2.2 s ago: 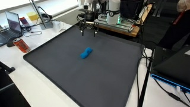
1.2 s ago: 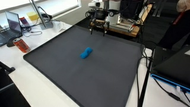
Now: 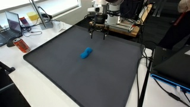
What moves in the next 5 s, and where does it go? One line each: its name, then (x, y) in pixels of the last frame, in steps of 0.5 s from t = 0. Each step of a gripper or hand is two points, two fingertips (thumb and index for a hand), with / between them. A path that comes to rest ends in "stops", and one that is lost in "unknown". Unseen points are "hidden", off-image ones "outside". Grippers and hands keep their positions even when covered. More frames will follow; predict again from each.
gripper: (92, 39)/(103, 40) (88, 41)/(99, 42) (84, 43)/(95, 44) (83, 45)/(93, 45) (82, 45)/(93, 45) (83, 45)/(94, 45) (82, 46)/(93, 45) (83, 47)/(94, 46) (83, 48)/(94, 46) (84, 50)/(93, 46) (84, 51)/(93, 47)

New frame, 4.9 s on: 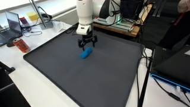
gripper: (84, 50)/(93, 47) (83, 52)/(92, 48) (85, 53)/(92, 50) (86, 52)/(89, 51) (86, 52)/(89, 51) (84, 51)/(92, 48) (82, 47)/(92, 44) (85, 41)/(97, 41) (90, 38)/(101, 41) (91, 35)/(100, 40) (93, 35)/(102, 41)

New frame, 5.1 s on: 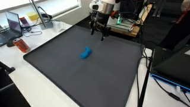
gripper: (93, 35)/(102, 41) (94, 34)/(103, 41) (97, 35)/(103, 43) (98, 38)/(102, 48) (100, 39)/(102, 49) (101, 39)/(101, 49) (103, 38)/(103, 49) (101, 37)/(101, 49) (94, 38)/(95, 50) (85, 38)/(89, 49) (80, 38)/(85, 49)

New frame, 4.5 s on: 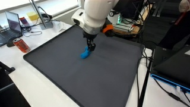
operator's hand: outside (183, 7)/(178, 14) (179, 7)/(173, 15) (171, 9)/(165, 17) (162, 8)/(159, 15) (157, 7)/(158, 14) (153, 5)/(155, 13) (150, 3)/(153, 10) (147, 2)/(150, 8) (145, 1)/(148, 4) outside
gripper: (85, 38)/(88, 49) (79, 39)/(85, 49) (78, 41)/(85, 50) (77, 42)/(84, 50) (74, 43)/(80, 49) (71, 45)/(78, 49) (73, 48)/(80, 50) (74, 50)/(81, 50) (76, 48)/(83, 46) (77, 46)/(84, 43) (77, 45)/(85, 42)

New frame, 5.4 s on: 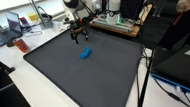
gripper: (78, 44)/(87, 41) (79, 41)/(89, 40) (82, 39)/(93, 39) (87, 38)/(98, 39) (87, 39)/(98, 40) (87, 39)/(98, 40) (85, 42)/(95, 41) (82, 45)/(92, 43) (81, 46)/(91, 43) stops

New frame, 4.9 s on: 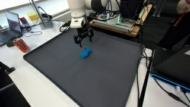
gripper: (81, 47)/(90, 42) (82, 48)/(91, 43) (82, 50)/(90, 45) (84, 51)/(88, 48) (85, 51)/(88, 48) (86, 50)/(87, 49) (86, 50)/(86, 49) (86, 50)/(89, 48) (83, 51)/(90, 45) (81, 46)/(90, 42) (81, 41)/(91, 39)

